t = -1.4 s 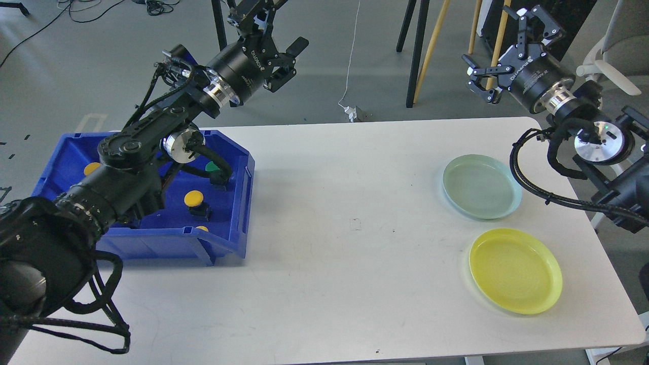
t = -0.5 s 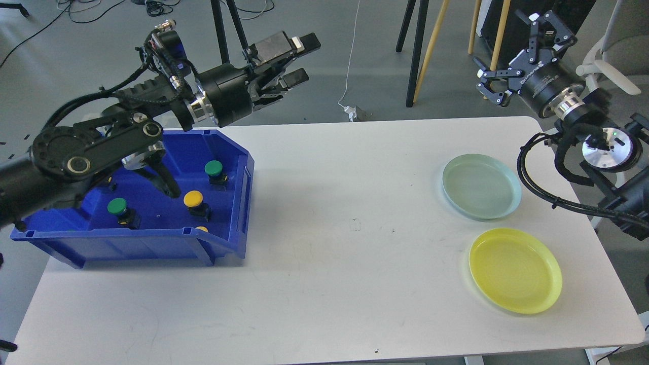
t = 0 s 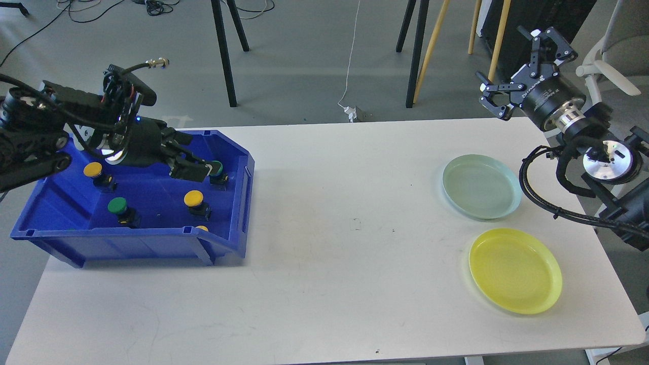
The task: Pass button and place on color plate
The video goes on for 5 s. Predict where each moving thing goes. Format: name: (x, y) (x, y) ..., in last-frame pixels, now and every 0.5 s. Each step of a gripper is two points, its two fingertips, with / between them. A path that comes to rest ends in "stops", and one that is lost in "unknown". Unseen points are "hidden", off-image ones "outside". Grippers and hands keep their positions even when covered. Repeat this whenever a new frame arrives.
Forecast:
yellow push button: (197, 206) (197, 206) (197, 206) (198, 206) (203, 205) (202, 174) (272, 106) (407, 105) (419, 107) (415, 110) (409, 111)
robot's left gripper: (214, 163)/(186, 139) (206, 196)/(182, 174) (200, 200)/(179, 182) (202, 200)/(189, 187) (200, 195)/(197, 192) (193, 160)/(190, 157) (244, 90)/(241, 88) (387, 94)/(384, 97) (399, 98)/(396, 101) (395, 102)/(392, 105) (390, 102)/(387, 105)
robot's right gripper: (520, 31)/(481, 71) (525, 38)/(486, 78) (523, 45)/(485, 84) (524, 53)/(487, 91) (525, 56)/(488, 94) (526, 56)/(488, 94) (528, 51)/(492, 92) (494, 87)/(472, 133) (444, 86)/(423, 133) (430, 85)/(413, 129) (425, 90)/(413, 120)

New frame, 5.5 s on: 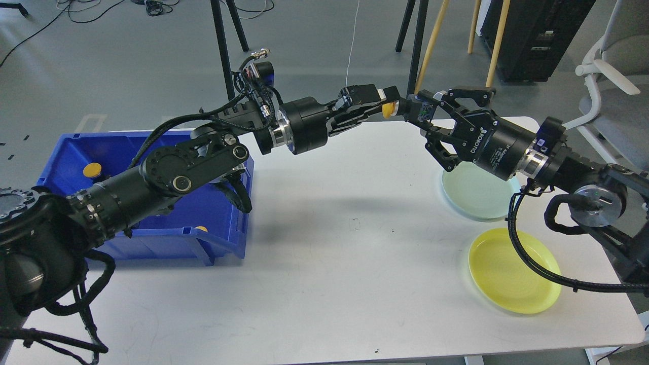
yellow push button: (409, 108) (408, 107) (485, 192) (526, 255) (509, 267) (514, 269) stops
green push button: hidden hidden hidden (123, 213) (123, 213) (123, 213) (124, 213) (125, 213) (127, 213) (248, 176) (372, 139)
robot's left gripper: (392, 103)/(389, 106) (399, 83)/(384, 106) (384, 76)/(370, 101) (356, 83)/(333, 99) (180, 185)/(149, 167) (136, 200)/(103, 183) (138, 207)/(112, 193) (130, 208)/(107, 196) (121, 206)/(117, 204) (162, 156)/(159, 155) (371, 101)/(369, 102)
robot's right gripper: (416, 103)/(415, 107) (417, 104)/(416, 107) (493, 128)/(490, 131) (540, 257)/(528, 262) (560, 245)/(515, 259) (595, 142)/(541, 159) (590, 140)/(537, 158) (588, 142)/(535, 161) (588, 143)/(535, 161) (590, 132)/(536, 159) (555, 110)/(519, 153)

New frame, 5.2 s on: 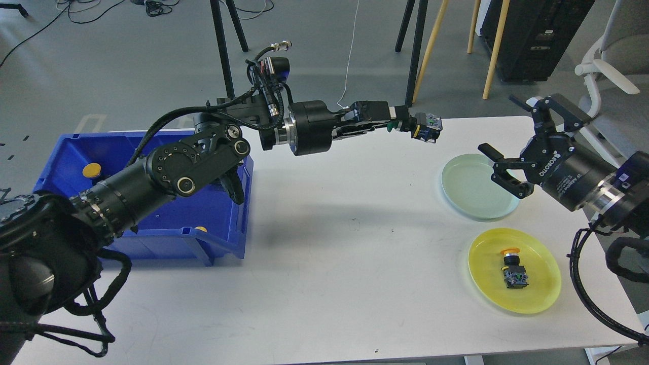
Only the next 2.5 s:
green push button: (416, 126) (419, 127) (420, 127) (431, 129) (505, 158) (494, 186)
robot's left gripper: (398, 116)/(395, 118) (406, 121)/(403, 123) (403, 120)/(400, 122) (416, 104)/(393, 123) stops
robot's right gripper: (519, 98)/(489, 144) (461, 96)/(440, 140) (427, 124)/(426, 127) (431, 121)/(431, 121) (516, 169)/(516, 169) (517, 173)/(498, 207)

